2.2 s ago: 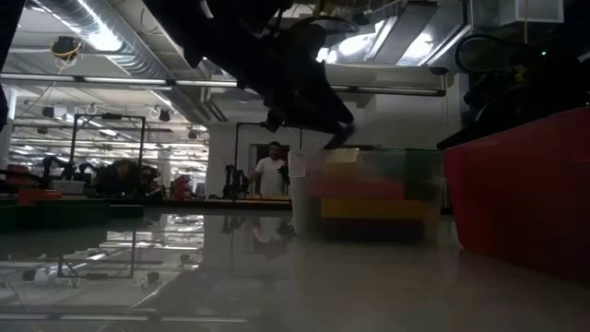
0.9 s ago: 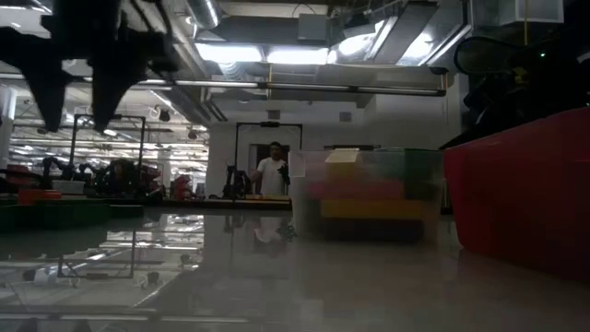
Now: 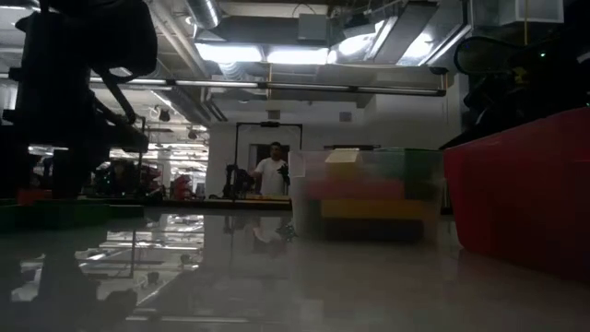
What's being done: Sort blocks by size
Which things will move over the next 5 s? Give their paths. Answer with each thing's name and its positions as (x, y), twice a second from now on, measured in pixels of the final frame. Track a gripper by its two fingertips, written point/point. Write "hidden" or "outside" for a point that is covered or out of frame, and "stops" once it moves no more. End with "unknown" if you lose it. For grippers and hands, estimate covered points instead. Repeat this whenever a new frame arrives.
orange block: (39, 196) (101, 183) (252, 138) (359, 112) (383, 124) (382, 141) (384, 143) (379, 145) (371, 148) stops
long green block: (72, 214) (85, 214) stops
robot's left gripper: (19, 222)/(55, 222) (102, 198)/(113, 196) (296, 112)/(302, 105) (388, 112)/(393, 103) (391, 131)/(399, 123) (387, 137)/(395, 128) (385, 138)/(393, 129) (382, 141)/(395, 128) (358, 91)/(370, 73) (165, 151)/(186, 146) (114, 192)/(144, 192)

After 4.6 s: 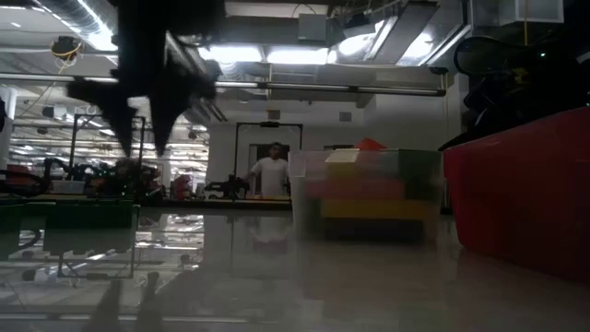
flat dark green block: (124, 210) (124, 210) (126, 210) (133, 210) (176, 201) (241, 164) (290, 139) (326, 134) hidden hidden hidden
robot's left gripper: (135, 157)/(161, 156) (116, 201)/(146, 201) (105, 216)/(131, 217) (130, 216)/(139, 216) (178, 209)/(187, 206) (239, 178)/(247, 172) (294, 116)/(300, 105) (331, 137)/(337, 125) (332, 147)/(341, 131) (330, 147)/(341, 126) (233, 110)/(236, 82)
robot's right gripper: (443, 154)/(435, 163) (440, 141)/(431, 150) (444, 122)/(434, 132) (448, 97)/(437, 109) (454, 88)/(442, 100) (462, 82)/(449, 95) (467, 78)/(454, 91) (465, 84)/(453, 95) (466, 87)/(454, 99) (466, 86)/(453, 98) (466, 93)/(454, 105)

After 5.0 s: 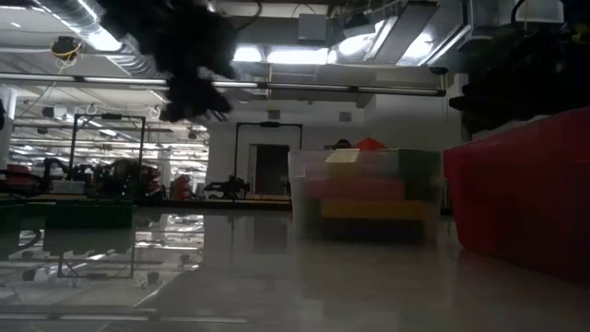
long green block: (89, 214) (89, 214) (89, 214) (89, 214) (89, 214) (108, 207) (199, 169) (291, 132) (343, 121) (338, 145) (338, 145)
robot's left gripper: (233, 110)/(236, 82) (179, 114)/(175, 90) (111, 150)/(103, 138) (114, 175)/(101, 175) (114, 200)/(102, 204) (115, 219)/(109, 224) (263, 129)/(265, 120) (332, 107)/(336, 97) (353, 127)/(358, 115) (344, 117)/(349, 102) (139, 119)/(161, 91)

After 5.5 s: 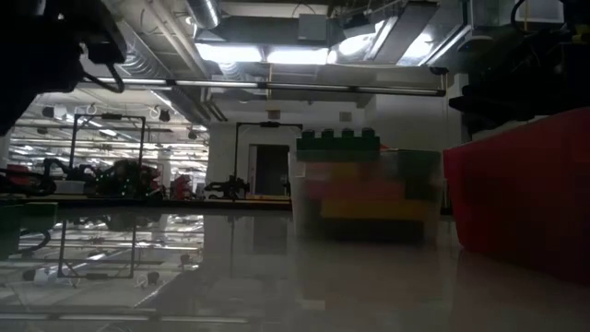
green block: (7, 219) (7, 219) (7, 219) (7, 219) (116, 203) (275, 129) (352, 111) (391, 117) (391, 127) (394, 132) (394, 133)
robot's left gripper: outside outside outside/(22, 189) outside/(11, 231) (120, 214)/(143, 207) (298, 119)/(308, 105) (355, 114)/(363, 103) (394, 126)/(400, 118) (391, 136)/(397, 132) (395, 143)/(400, 139) (392, 148)/(398, 145)

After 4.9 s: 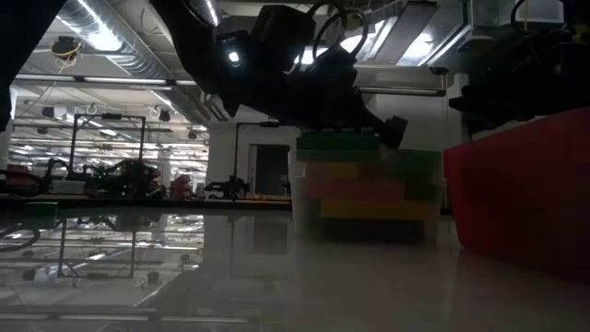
robot's left gripper: (394, 145)/(400, 141) (391, 148)/(401, 143) (394, 137)/(403, 131) (319, 112)/(327, 95) (77, 133)/(106, 140) (35, 180)/(67, 191) (25, 206)/(58, 216) (34, 200)/(68, 208) (42, 185)/(78, 188) (59, 188)/(96, 188) (36, 189)/(77, 189)

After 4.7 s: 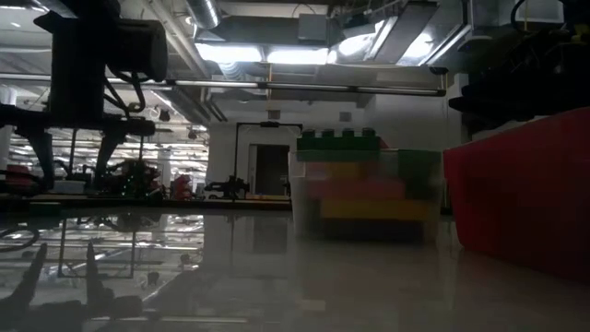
long green block: (338, 145) (338, 145) (338, 145) (338, 145) (338, 145) (338, 145) (342, 145) (347, 145) (352, 145) stops
small green block: (44, 209) (44, 209) (50, 209) (55, 209) (61, 209) (224, 161) (279, 144) (306, 134) (333, 125) (339, 128) (345, 131)
robot's left gripper: (56, 188)/(94, 188) (17, 188)/(59, 191) (21, 195)/(62, 197) (30, 206)/(68, 209) (52, 213)/(72, 214) (218, 187)/(232, 179) (310, 141)/(319, 126) (326, 147)/(337, 130) (332, 137)/(343, 122) (349, 149)/(363, 131) (349, 143)/(365, 123)

